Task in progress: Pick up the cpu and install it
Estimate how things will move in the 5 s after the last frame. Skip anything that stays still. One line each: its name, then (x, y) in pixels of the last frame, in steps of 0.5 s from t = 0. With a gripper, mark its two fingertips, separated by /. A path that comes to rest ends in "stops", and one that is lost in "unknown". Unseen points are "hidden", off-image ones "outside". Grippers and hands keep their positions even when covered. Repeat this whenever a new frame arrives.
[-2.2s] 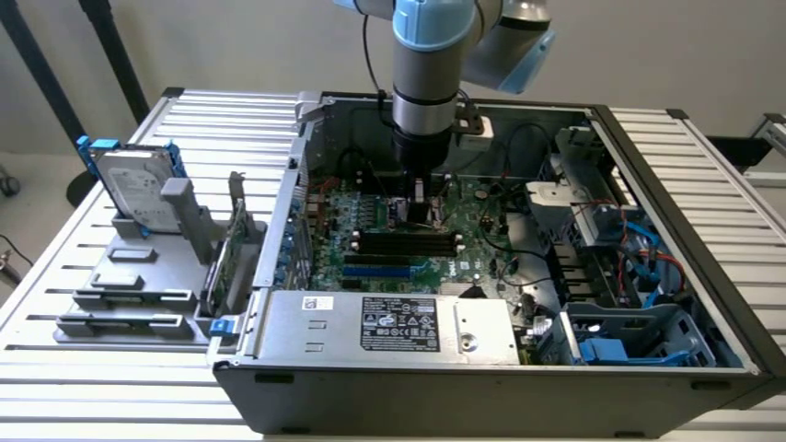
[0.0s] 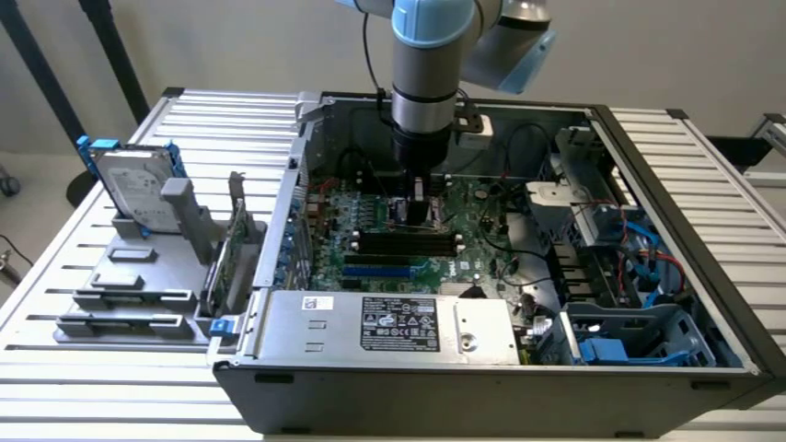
gripper: (412, 229)/(411, 204) (413, 230)/(411, 205) (413, 230)/(411, 205) (413, 228)/(411, 203) (413, 224)/(412, 199) (414, 217)/(412, 197) (409, 209)/(409, 200) (402, 203)/(402, 202) (395, 200)/(395, 199) stops

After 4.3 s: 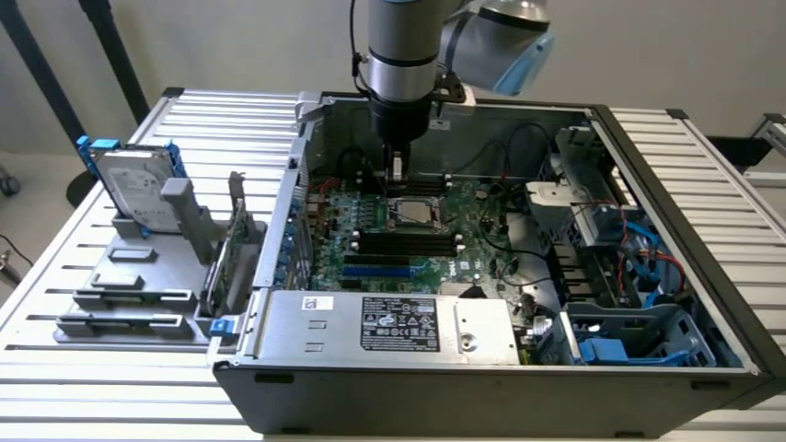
gripper: (392, 198)/(392, 197) (392, 197)/(392, 197) (392, 197)/(392, 197) (392, 197)/(392, 197) (397, 195)/(397, 195) (409, 189)/(409, 188) (421, 189)/(421, 188) (436, 190)/(436, 190) (452, 190)/(452, 190) (468, 191)/(468, 190) (484, 190)/(484, 190)

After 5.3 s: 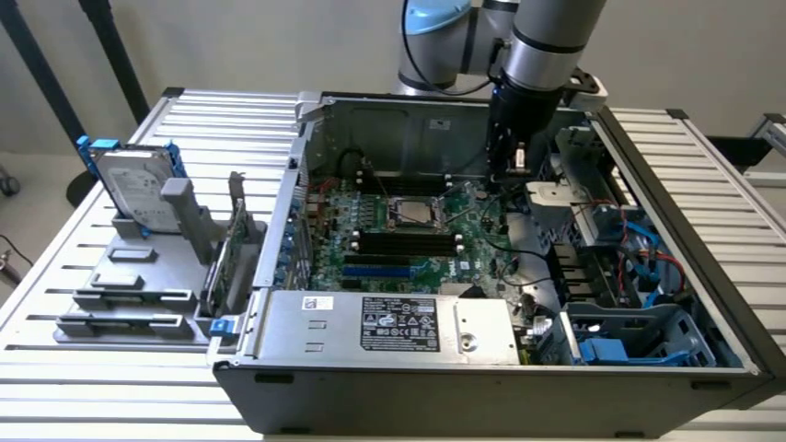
metal CPU socket load plate: (456, 204) (456, 204) (456, 204) (456, 204) (456, 204) (456, 204) (454, 203) (453, 201) (450, 199) (446, 197) (442, 195)
gripper: (491, 190)/(491, 190) (493, 193)/(493, 192) (492, 194)/(492, 194) (490, 196)/(490, 195) (489, 199)/(489, 198) (486, 200)/(486, 200) (477, 199)/(477, 199) (472, 197)/(472, 197) (468, 195)/(468, 195) (462, 193)/(462, 193) (455, 191)/(455, 191)

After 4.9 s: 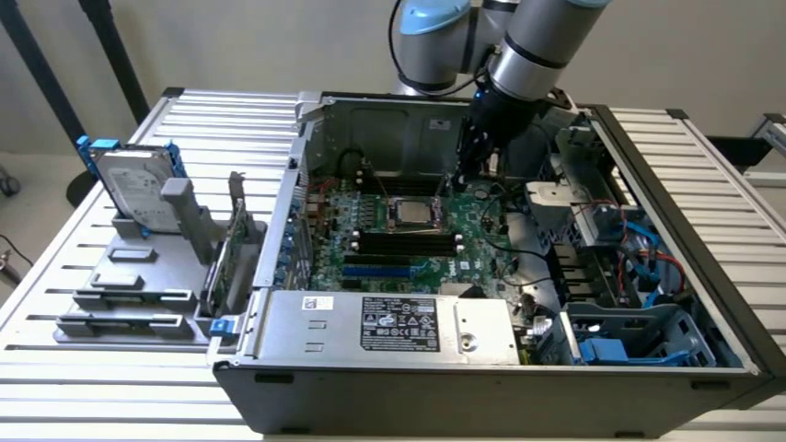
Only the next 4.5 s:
metal CPU socket load plate: (443, 195) (438, 194) (425, 205) (416, 212) stops
gripper: (457, 191)/(457, 191) (448, 191)/(448, 191) (441, 191)/(441, 191) (437, 191)/(437, 191) (430, 190)/(430, 190) (420, 191)/(420, 190) (404, 193)/(404, 193) (395, 198)/(395, 197) (395, 204)/(394, 204) (394, 205)/(394, 204)

